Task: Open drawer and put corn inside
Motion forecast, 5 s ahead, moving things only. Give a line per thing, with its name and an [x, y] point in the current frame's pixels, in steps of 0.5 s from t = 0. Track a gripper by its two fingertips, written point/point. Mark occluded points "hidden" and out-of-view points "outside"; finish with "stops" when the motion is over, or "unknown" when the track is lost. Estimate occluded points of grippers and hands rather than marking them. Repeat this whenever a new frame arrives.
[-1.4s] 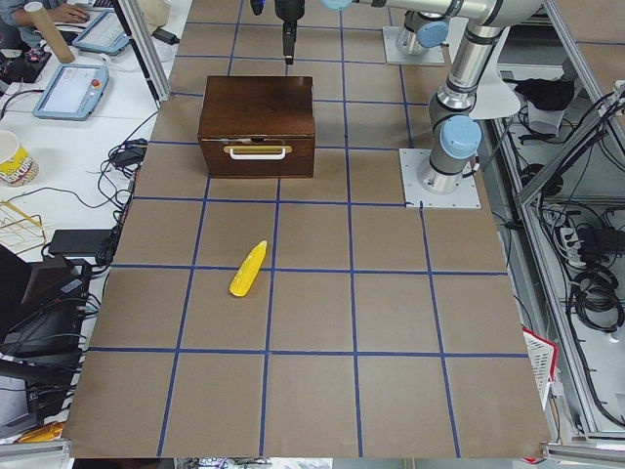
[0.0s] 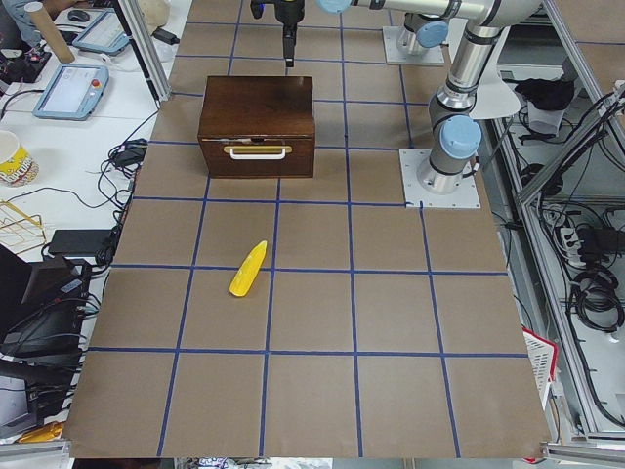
robot's left gripper: [290, 67]/[292, 48] [291, 69]/[292, 50] [289, 72]/[290, 52] [281, 96]/[280, 74] [273, 128]/[274, 104] [261, 156]/[263, 131] [258, 172]/[258, 145] [260, 176]/[259, 150] stops

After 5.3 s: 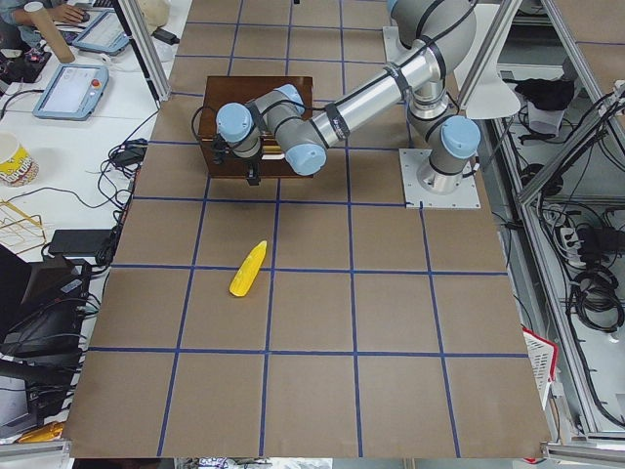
wooden drawer with white handle: [258, 153] [258, 153] [258, 153] [258, 153] [258, 155] [258, 158] [258, 161] [257, 163] stops
robot's left gripper: [258, 179]/[258, 153] [259, 181]/[258, 154] [259, 182]/[258, 156] [259, 183]/[258, 157] [259, 187]/[258, 161] [259, 194]/[257, 167] [259, 197]/[257, 170] [259, 205]/[257, 177] [258, 209]/[257, 182] [258, 213]/[257, 186] [258, 215]/[257, 188]

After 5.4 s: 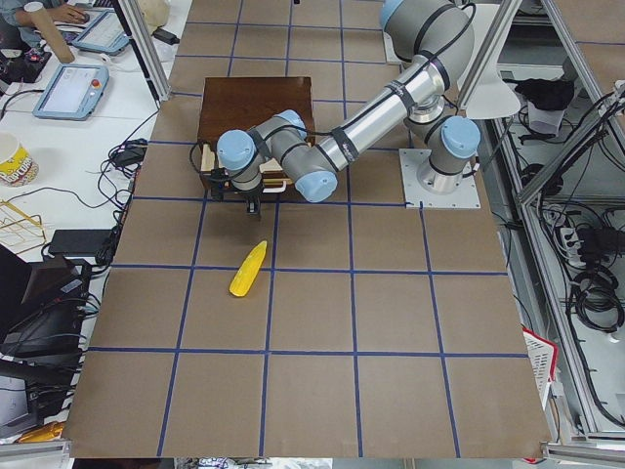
robot's left gripper: [258, 217]/[256, 190] [256, 218]/[255, 191] [250, 217]/[250, 190] [251, 231]/[259, 204] [249, 245]/[266, 221] [243, 256]/[269, 240] [238, 267]/[268, 260] [234, 269]/[264, 267] [233, 262]/[262, 264] [235, 266]/[265, 266] [236, 271]/[264, 271]

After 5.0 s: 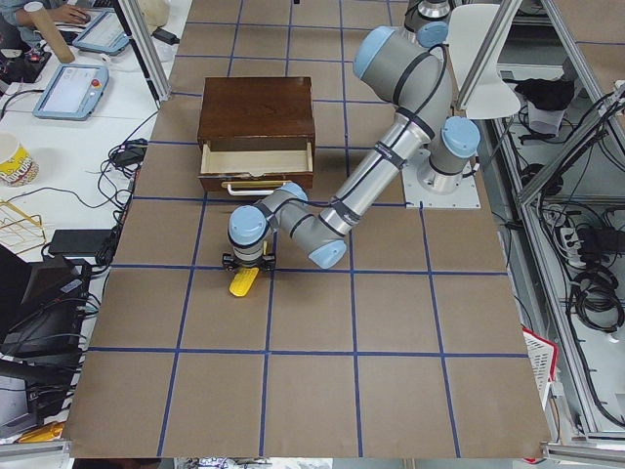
yellow corn cob: [248, 270] [249, 268] [247, 267] [244, 257] [240, 230] [240, 170] [245, 155] [251, 140] [254, 144] [257, 150] [260, 157]
robot's left gripper: [236, 271]/[264, 271] [244, 273]/[255, 273] [243, 272]/[253, 272] [236, 264]/[245, 262] [236, 229]/[243, 226] [240, 177]/[246, 171] [245, 151]/[249, 145] [256, 147]/[257, 141] [261, 149]/[261, 143] [264, 157]/[264, 151] [267, 164]/[266, 154]

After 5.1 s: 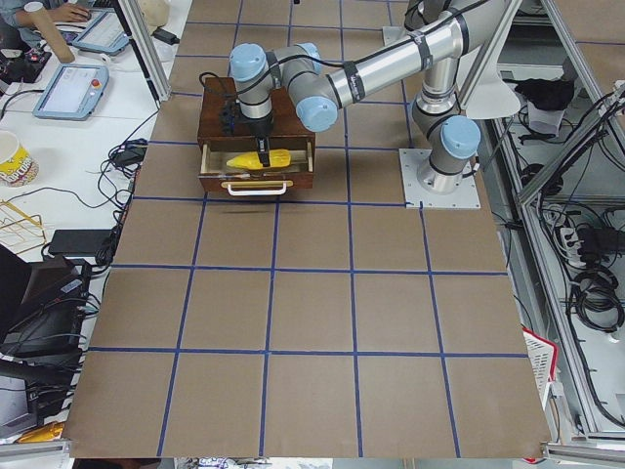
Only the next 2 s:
robot's left gripper: [267, 165]/[266, 153] [266, 167]/[265, 145] [265, 151]/[264, 129] [268, 101]/[270, 81] [283, 70]/[286, 52]

